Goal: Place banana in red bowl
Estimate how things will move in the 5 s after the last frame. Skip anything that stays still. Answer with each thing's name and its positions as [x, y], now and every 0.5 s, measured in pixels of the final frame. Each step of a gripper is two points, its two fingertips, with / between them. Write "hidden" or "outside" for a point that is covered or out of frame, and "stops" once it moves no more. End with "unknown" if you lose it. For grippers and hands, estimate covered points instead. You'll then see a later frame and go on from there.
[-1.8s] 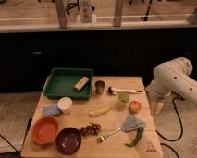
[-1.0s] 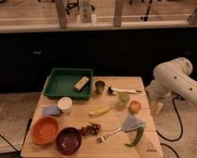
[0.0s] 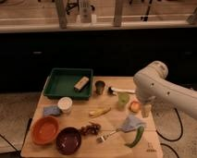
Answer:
robot's right gripper: [145, 116]/[137, 94] [136, 118]/[127, 97] [129, 116]/[118, 97] [123, 116]/[111, 98] [119, 117]/[106, 100] [116, 118]/[103, 101] [113, 119]/[101, 103] [111, 119]/[98, 104] [111, 119]/[97, 104] [111, 118]/[97, 106] [107, 116]/[101, 110]

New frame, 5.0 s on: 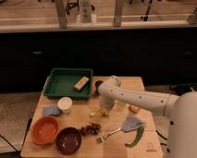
yellow banana: [100, 113] [99, 114] [96, 114] [92, 115] [87, 116] [81, 118] [76, 119] [70, 121] [64, 122] [61, 123] [58, 122]
robot's right gripper: [107, 116]/[101, 110] [105, 112]/[104, 111] [102, 109]/[101, 108] [99, 109]/[97, 108] [94, 111]/[93, 110] [87, 112]/[86, 111] [79, 113]/[78, 113] [74, 114]/[73, 114] [70, 115]/[69, 115] [65, 116]/[64, 116] [62, 115]/[60, 115]

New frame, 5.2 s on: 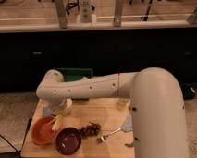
yellow banana: [57, 121] [55, 121] [54, 120] [54, 120] [54, 120] [53, 121] [53, 121] [52, 121] [51, 122] [49, 125] [48, 127]
white paper cup: [65, 105] [65, 105] [65, 105] [65, 105] [64, 105] [64, 104] [64, 104] [67, 103] [70, 102] [67, 102] [65, 102]
robot's right gripper: [60, 115]/[58, 115] [57, 114]/[56, 114] [56, 114]/[54, 114] [55, 114]/[53, 114] [54, 115]/[52, 115] [53, 115]/[52, 115] [54, 115]/[50, 116] [57, 115]/[46, 117] [58, 114]/[43, 118] [60, 113]/[39, 118] [62, 112]/[38, 117]

